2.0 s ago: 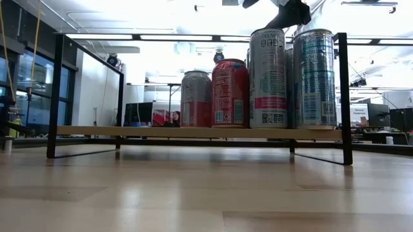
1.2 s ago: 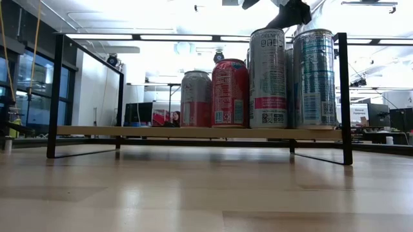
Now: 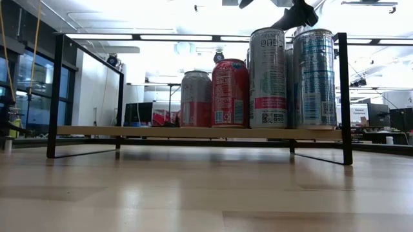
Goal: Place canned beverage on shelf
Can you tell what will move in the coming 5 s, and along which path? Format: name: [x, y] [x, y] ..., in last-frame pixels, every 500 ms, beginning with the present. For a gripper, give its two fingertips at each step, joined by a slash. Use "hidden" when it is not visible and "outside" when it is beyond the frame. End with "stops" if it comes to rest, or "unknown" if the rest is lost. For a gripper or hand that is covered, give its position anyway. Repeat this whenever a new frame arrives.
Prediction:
white and pink beverage can: hidden [164, 0] [169, 20] [176, 51] [181, 74] [181, 73] [184, 75] [179, 80] [180, 85] [182, 88] [183, 88]
robot's left gripper: outside outside [183, 6]/[164, 7] [182, 67]/[160, 69] [194, 78]/[173, 80] [194, 78]/[169, 79] [197, 77]/[176, 78] [189, 86]/[168, 85] [190, 85]/[165, 82] [190, 76]/[166, 74] [179, 31]/[163, 20]
robot's right gripper: [241, 10]/[263, 37] [240, 5]/[262, 36] [257, 18]/[276, 47] [269, 28]/[287, 53] [269, 28]/[287, 53] [268, 28]/[287, 53] [268, 29]/[287, 53] [266, 27]/[285, 52] [263, 24]/[282, 50] stops

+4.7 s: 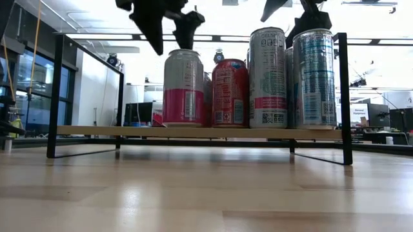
white and pink beverage can: [183, 88] [183, 88] [183, 88] [183, 88] [184, 88] [191, 92] [193, 93] stops
robot's left gripper: [188, 61]/[164, 57] [166, 13]/outside [163, 5]/outside [166, 56]/[166, 56] [174, 84]/[174, 84] [178, 89]/[178, 89] [179, 90]/[179, 90] [181, 90]/[181, 90] [167, 27]/[167, 27] outside outside
robot's right gripper: [262, 23]/[281, 50] [262, 24]/[280, 49] [262, 25]/[280, 49] [263, 25]/[281, 50] [262, 25]/[280, 49] [261, 25]/[279, 49] [260, 24]/[278, 48] [259, 23]/[277, 48] [259, 22]/[277, 47] outside/[247, 24] outside

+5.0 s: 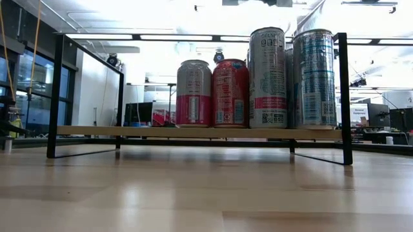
robot's left gripper: outside outside outside [103, 10]/[103, 10] [106, 40]/[106, 40] [103, 46]/[103, 46] [103, 49]/[103, 49] stops
robot's right gripper: outside outside outside outside outside outside outside outside [348, 1]/[348, 1] [348, 5]/[348, 5] [338, 12]/[338, 12]

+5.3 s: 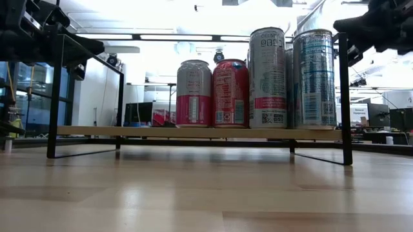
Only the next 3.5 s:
robot's right gripper: [334, 26]/[334, 26] [324, 50]/[324, 50] [320, 61]/[320, 61] stops

